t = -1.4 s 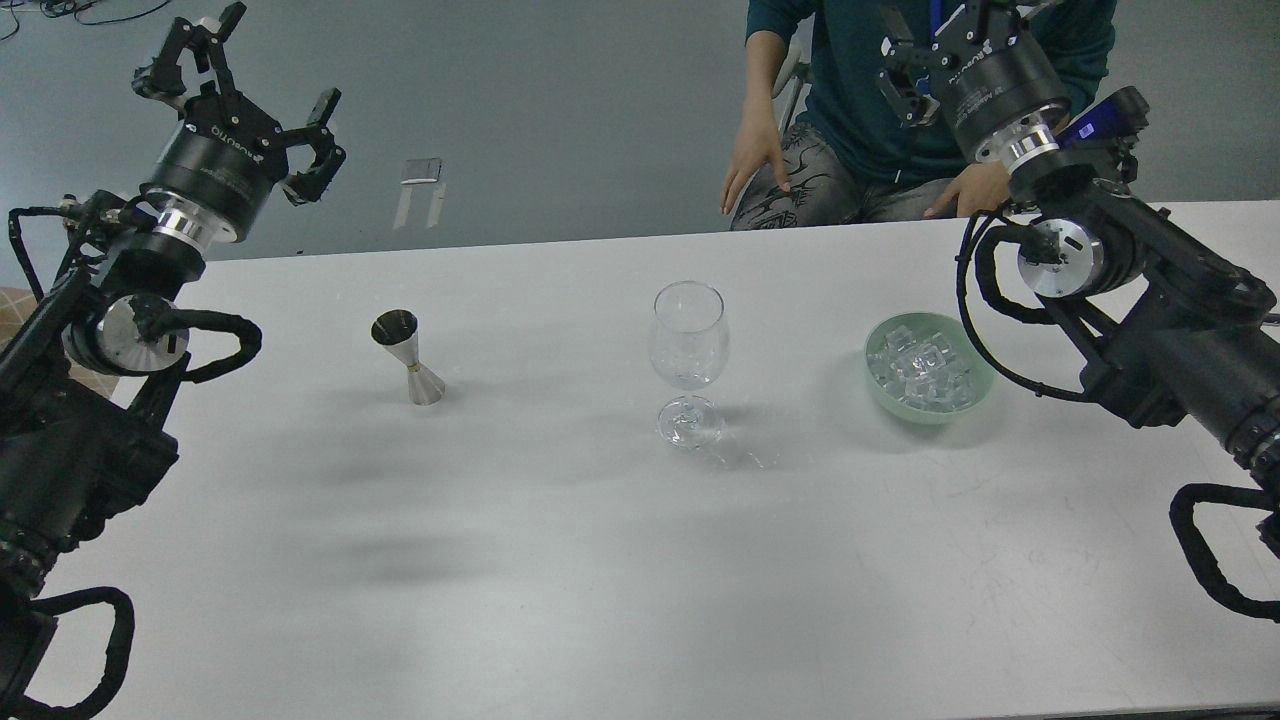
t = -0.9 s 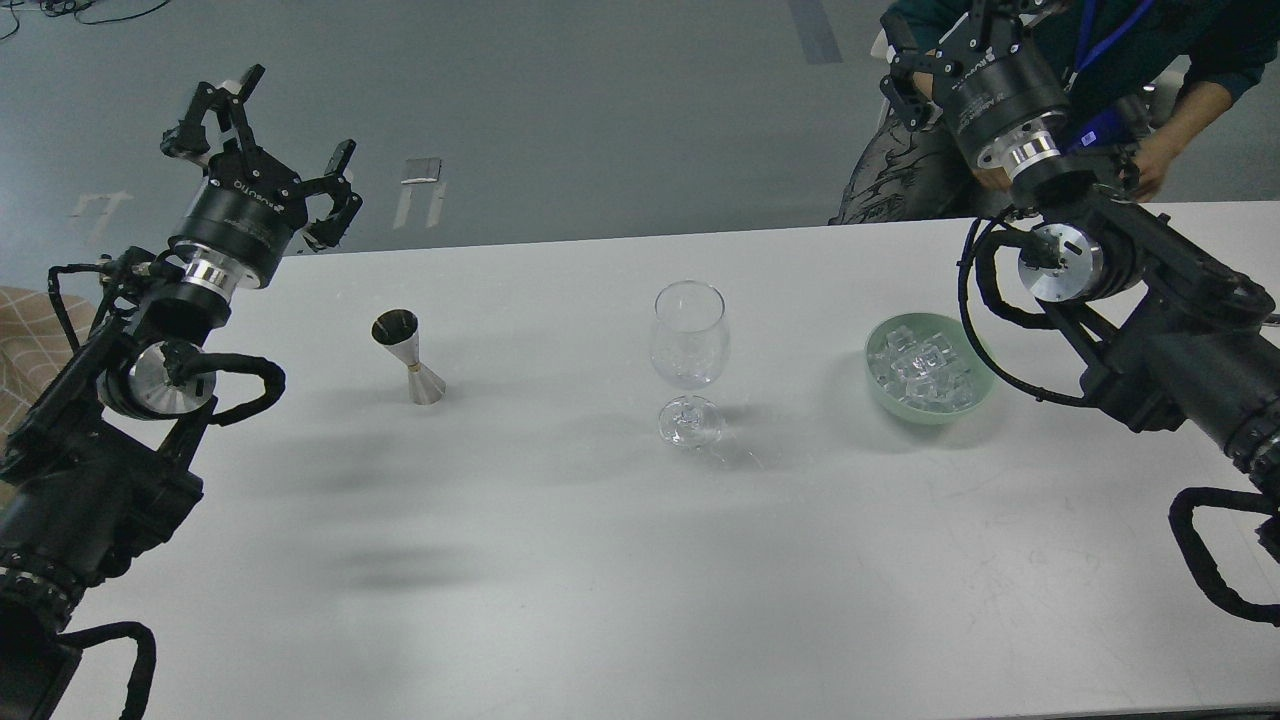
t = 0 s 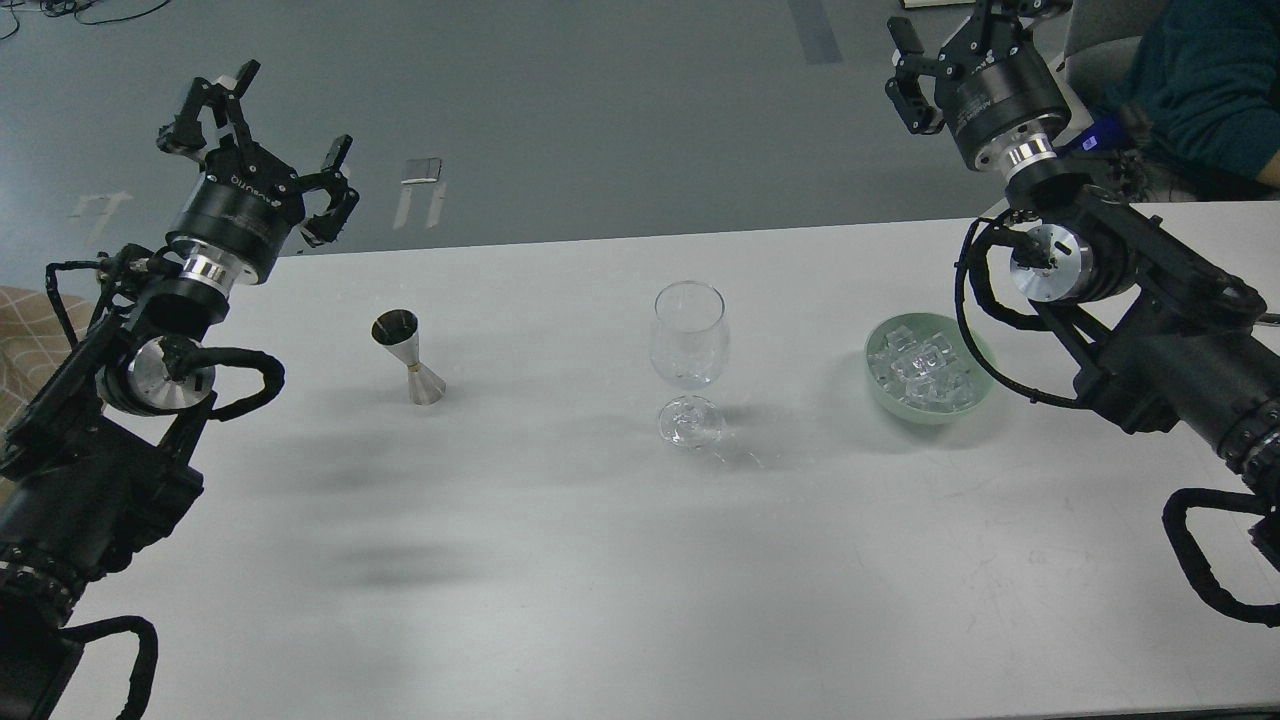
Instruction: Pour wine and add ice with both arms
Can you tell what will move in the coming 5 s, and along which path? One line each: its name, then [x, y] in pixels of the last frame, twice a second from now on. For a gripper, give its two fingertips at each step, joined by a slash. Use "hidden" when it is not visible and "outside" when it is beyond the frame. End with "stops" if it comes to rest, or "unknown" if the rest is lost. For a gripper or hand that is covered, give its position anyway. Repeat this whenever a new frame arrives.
robot's left gripper: [251, 67]/[339, 134] [283, 70]/[367, 137] [287, 63]/[371, 131] [302, 72]/[381, 142] [291, 65]/[372, 138] [288, 71]/[370, 144] [291, 85]/[372, 157] [292, 87]/[372, 158] [299, 94]/[381, 165] [214, 215]/[313, 274] [299, 369]/[383, 401]
robot's right gripper: outside/[899, 21] outside/[866, 42] outside/[848, 43] outside/[843, 48] outside/[843, 48] outside/[844, 44] outside/[834, 52] stops

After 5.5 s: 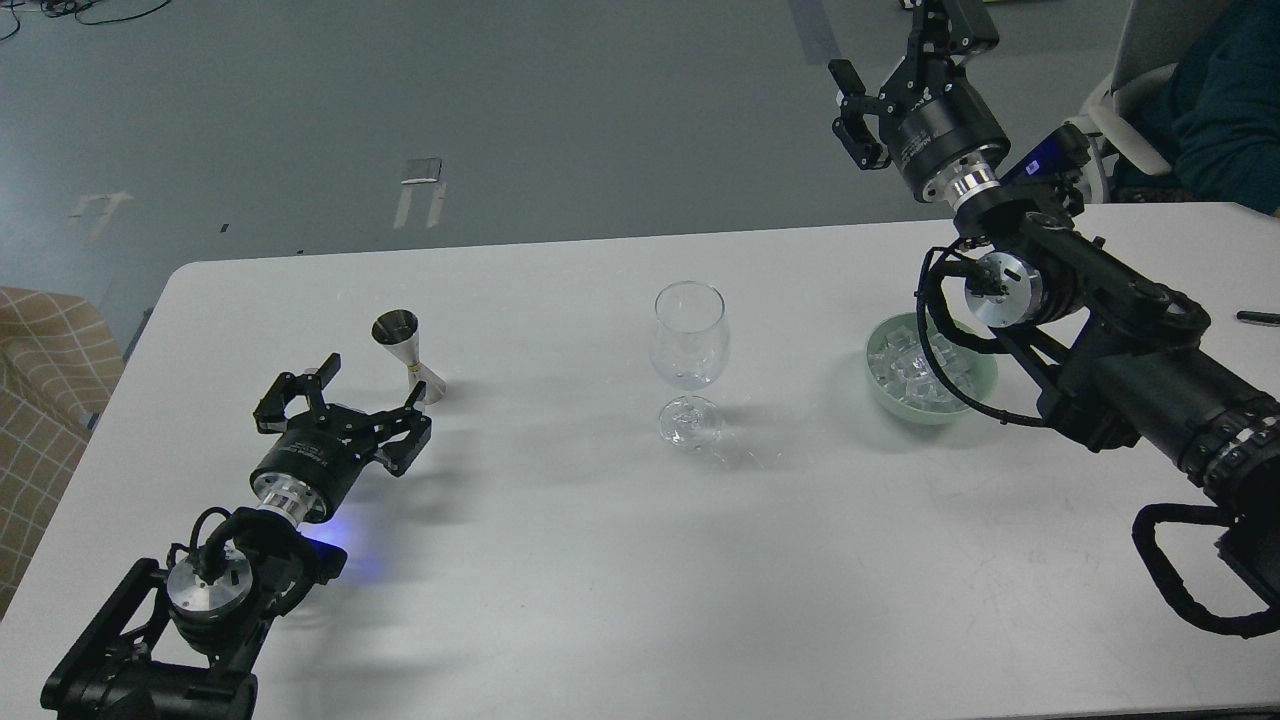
steel jigger: [408, 356] [408, 356] [408, 356] [412, 346] [416, 332] [417, 248] [440, 219] [490, 207] [563, 208] [619, 215] [630, 216]
robot's left gripper: [337, 357]/[416, 381] [357, 343]/[433, 366] [383, 329]/[456, 352] [423, 330]/[434, 334] [420, 326]/[420, 326] [412, 230]/[412, 230] [448, 217]/[448, 217] [505, 200]/[505, 200] [579, 191]/[579, 191] [639, 209]/[639, 209] [640, 199]/[640, 199]
robot's right gripper: outside/[839, 64] outside/[840, 66] outside/[838, 69] outside/[840, 72] outside/[841, 71] [922, 1]/[864, 85] [957, 63]/[902, 140] [957, 77]/[903, 153] [954, 80]/[900, 156] stops

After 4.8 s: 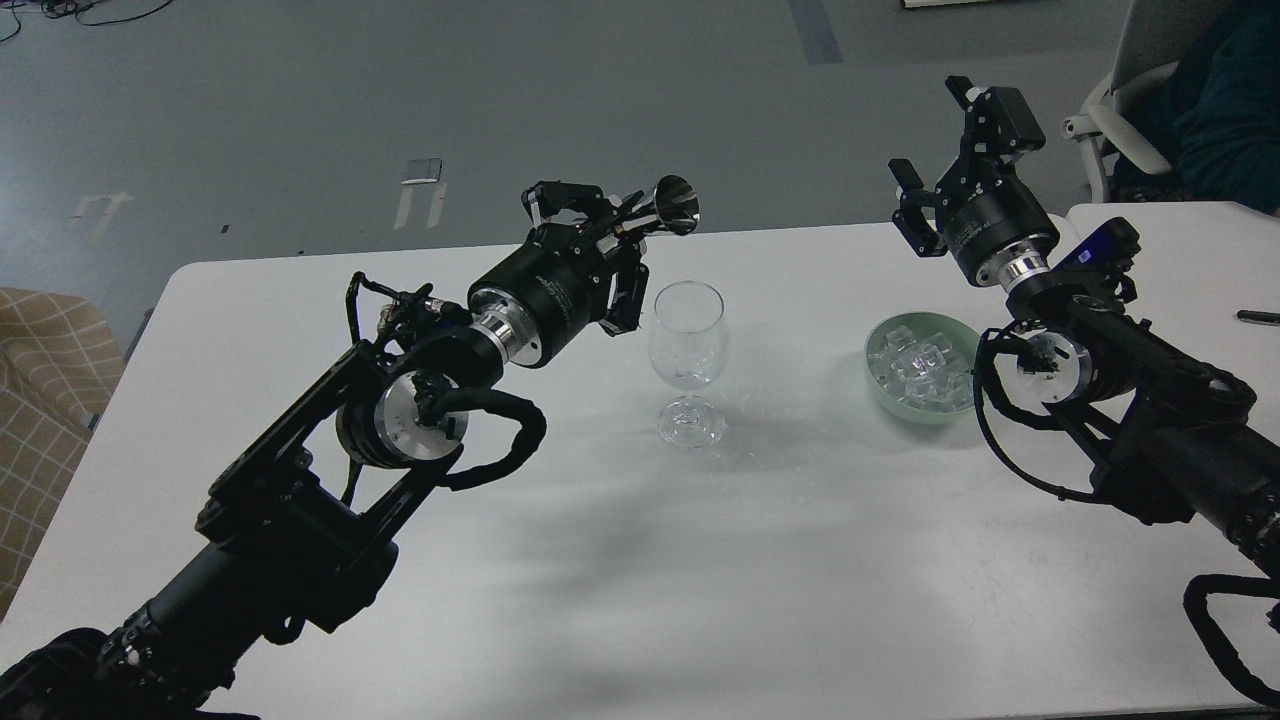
steel jigger: [632, 220] [626, 210] [620, 199] [613, 193] [609, 187] [605, 186] [609, 203] [554, 194] [445, 219] [408, 300] [403, 346]
robot's left gripper: [643, 205]/[643, 205] [633, 192]/[633, 192] [629, 181]/[629, 181] [619, 170]/[619, 170] [614, 163]/[614, 163] [607, 161]/[607, 161] [617, 173]/[617, 173] [586, 170]/[586, 170] [442, 206]/[450, 211] [407, 303]/[422, 310] [394, 325]/[423, 338]

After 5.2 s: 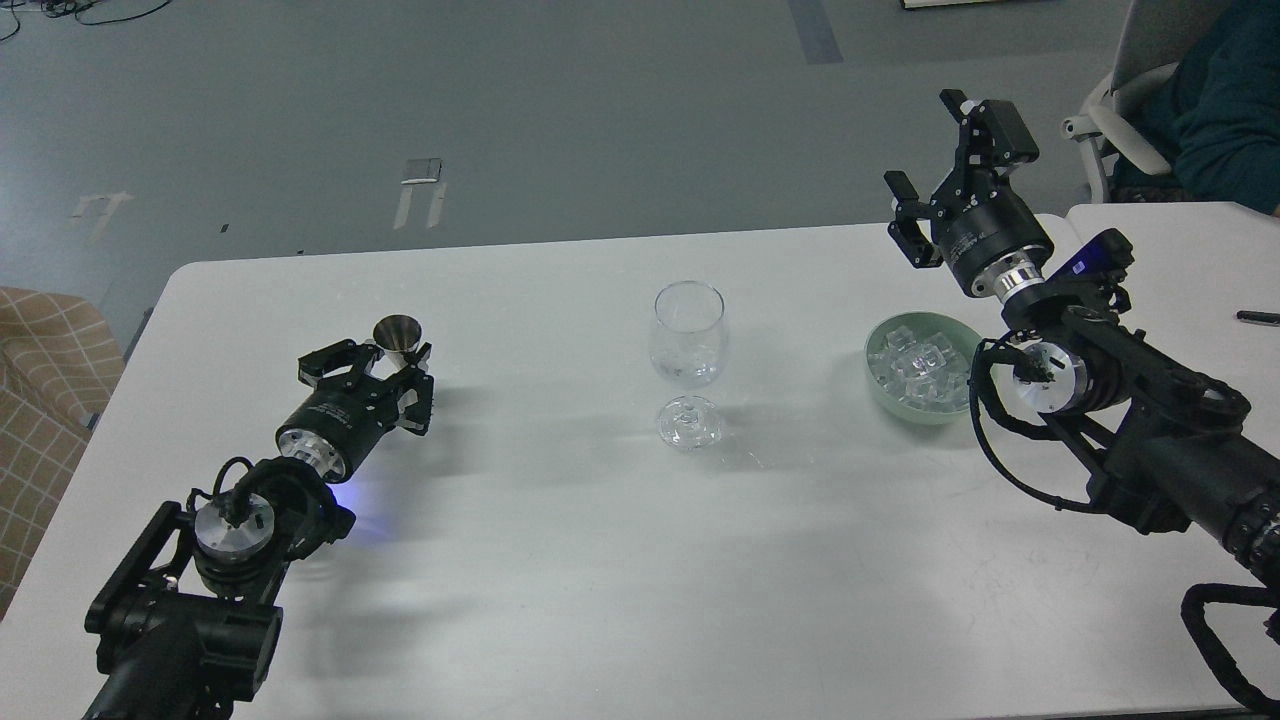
robot's left gripper: [392, 331]/[423, 345] [391, 332]/[423, 347] [382, 329]/[426, 349] [363, 331]/[435, 364] [345, 360]/[413, 404] [223, 405]/[295, 451] [108, 177]/[194, 244] [124, 131]/[214, 200] stops
robot's right gripper: [946, 100]/[893, 174] [943, 110]/[891, 183] [941, 113]/[889, 185] [941, 113]/[889, 186] [941, 107]/[889, 180] [997, 92]/[973, 168] [960, 281]/[1014, 273] [934, 351]/[965, 339] [922, 364]/[953, 350] [913, 365]/[942, 351] [920, 363]/[940, 354]

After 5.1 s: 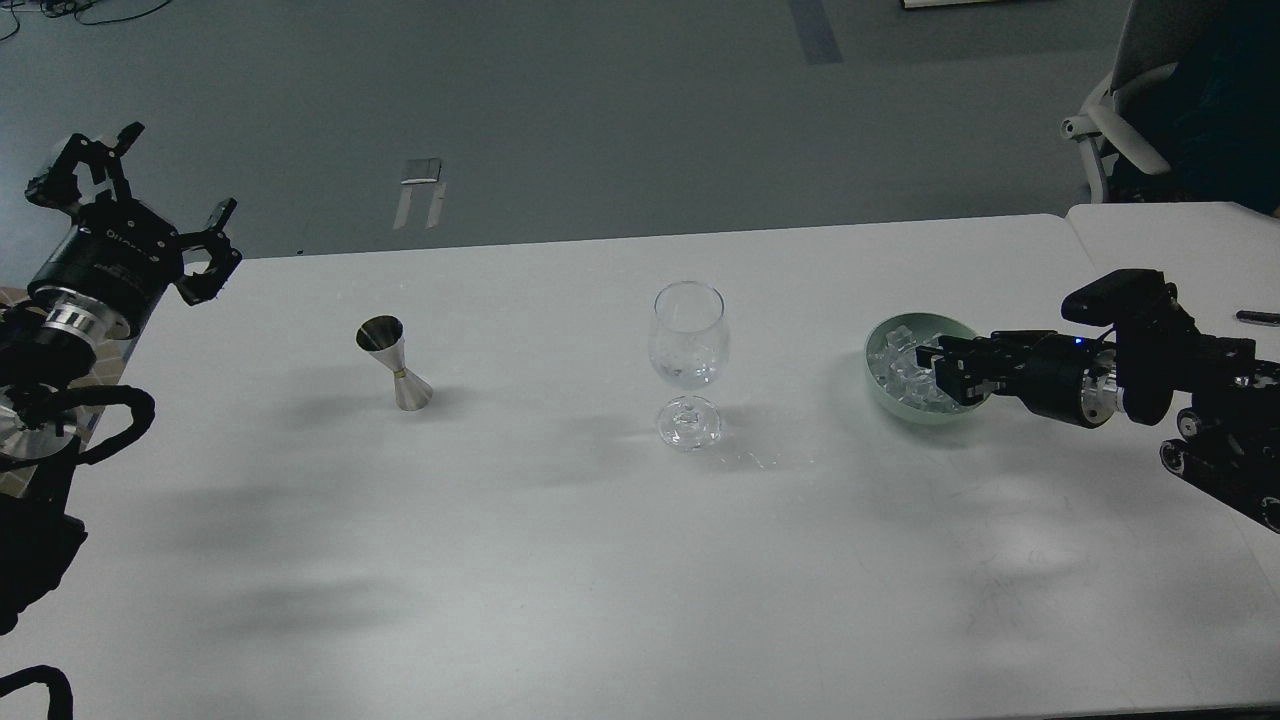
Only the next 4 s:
clear ice cube: [924, 364] [920, 273] [916, 181] [781, 158] [686, 260] [684, 321] [688, 366] stops
robot's left gripper: [133, 128]/[223, 196] [135, 129]/[224, 198] [133, 127]/[223, 196] [132, 112]/[223, 182] [132, 110]/[223, 180] [133, 110]/[224, 180] [132, 111]/[223, 181] [133, 93]/[222, 167] unknown
robot's right gripper: [922, 361]/[939, 354] [927, 359]/[927, 359] [980, 229]/[981, 228] [755, 150]/[756, 149] [688, 258]/[689, 256] [681, 302]/[698, 274] [688, 295]/[717, 252] outside unknown

